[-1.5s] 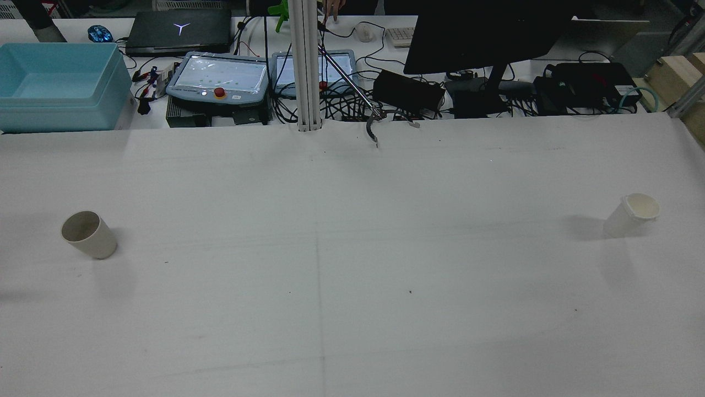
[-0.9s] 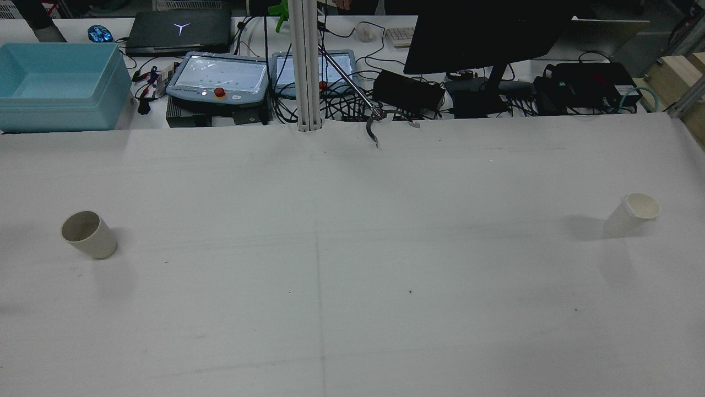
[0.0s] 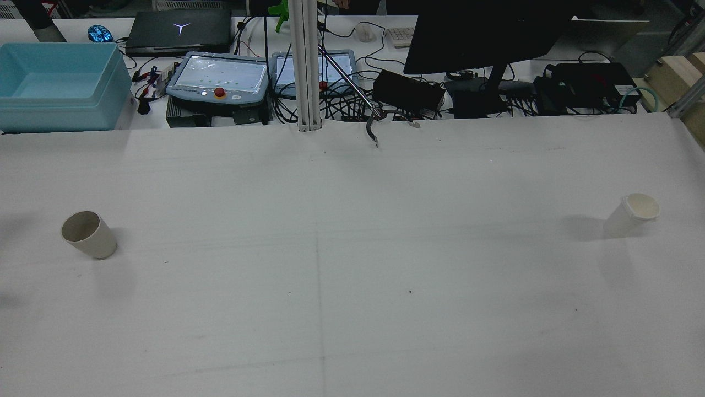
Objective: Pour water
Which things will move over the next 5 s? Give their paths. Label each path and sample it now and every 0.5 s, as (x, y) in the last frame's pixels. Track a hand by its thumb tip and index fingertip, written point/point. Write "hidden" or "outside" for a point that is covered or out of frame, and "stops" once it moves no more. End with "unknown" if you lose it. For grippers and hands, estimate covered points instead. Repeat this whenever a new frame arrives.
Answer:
beige cup: (89, 235) (89, 235) (89, 235) (89, 235) (89, 235) (89, 234) (96, 237) (104, 240) (100, 236) (96, 231) (97, 223)
left robot hand: outside outside (13, 288)/(37, 195) (49, 287)/(71, 199) (66, 280)/(86, 195) (83, 279)/(104, 196) (98, 276)/(115, 198) (112, 272)/(127, 200) (113, 269)/(127, 197) (112, 263)/(126, 190) (114, 256)/(129, 181)

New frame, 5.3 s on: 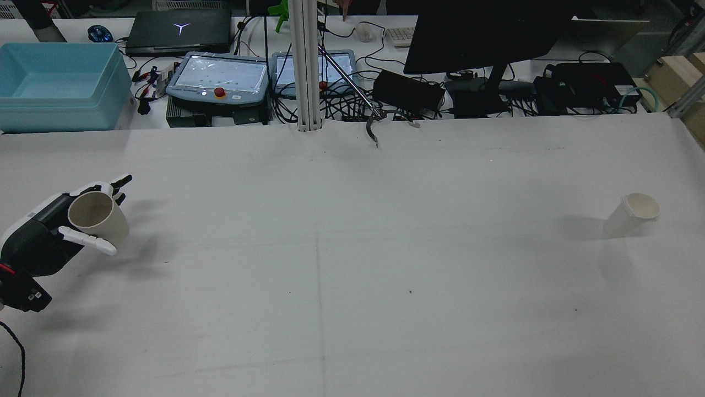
beige cup: (98, 218) (98, 211) (98, 209) (98, 207) (98, 207) (98, 206) (97, 206) (96, 205) (94, 204) (91, 205) (103, 208)
white paper cup: (631, 215) (631, 215) (631, 215) (631, 215) (631, 215) (631, 215) (631, 215) (631, 215) (623, 211) (613, 205) (608, 174)
left robot hand: (116, 251)/(132, 176) (125, 230)/(137, 172) (126, 227)/(140, 173) (127, 224)/(143, 174) (127, 223)/(144, 173) (128, 223)/(144, 172) (128, 222)/(144, 171) (126, 222)/(142, 171) (124, 221)/(140, 170) (120, 221)/(137, 170) (131, 225)/(149, 175)
right robot hand: outside outside outside outside outside (670, 228)/(662, 174) (659, 230)/(652, 176) (647, 232)/(639, 178) (622, 228)/(612, 178) (603, 221)/(589, 176) (596, 192)/(578, 148)

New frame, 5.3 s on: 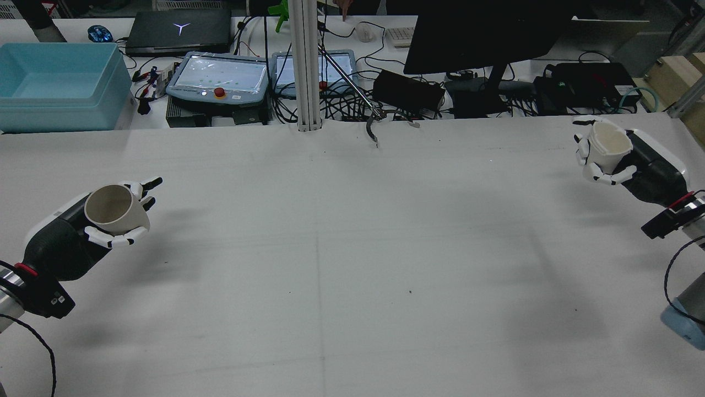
beige cup: (117, 212) (199, 218) (278, 224) (298, 218) (319, 212) (319, 211) (287, 218) (234, 223) (144, 223) (74, 231) (50, 242)
white paper cup: (606, 147) (590, 64) (547, 12) (484, 66) (421, 121) (423, 128) (519, 63) (575, 24) hidden hidden hidden
left robot hand: (144, 228)/(162, 180) (223, 238)/(236, 190) (300, 248)/(309, 201) (319, 242)/(328, 196) (339, 237)/(347, 190) (339, 236)/(349, 189) (309, 244)/(321, 195) (259, 246)/(274, 197) (170, 242)/(190, 194) (102, 248)/(123, 199) (77, 258)/(98, 210)
right robot hand: (593, 167)/(573, 122) (570, 87)/(550, 41) (526, 33)/(515, 6) (472, 92)/(453, 52) (418, 151)/(391, 99) (420, 160)/(395, 103) (499, 88)/(492, 38) (613, 44)/(613, 0) outside outside outside

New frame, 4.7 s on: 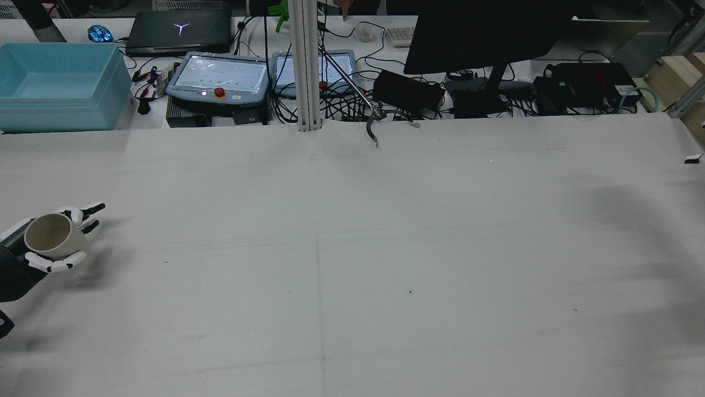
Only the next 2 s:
beige cup: (56, 237) (45, 246) (40, 252) (45, 253) (49, 254)
white paper cup: hidden hidden (687, 160) (657, 168) (655, 173)
left robot hand: (84, 254)/(105, 205) (73, 262)/(93, 213) (69, 269)/(86, 219) (70, 277)/(84, 218) (67, 283)/(83, 216)

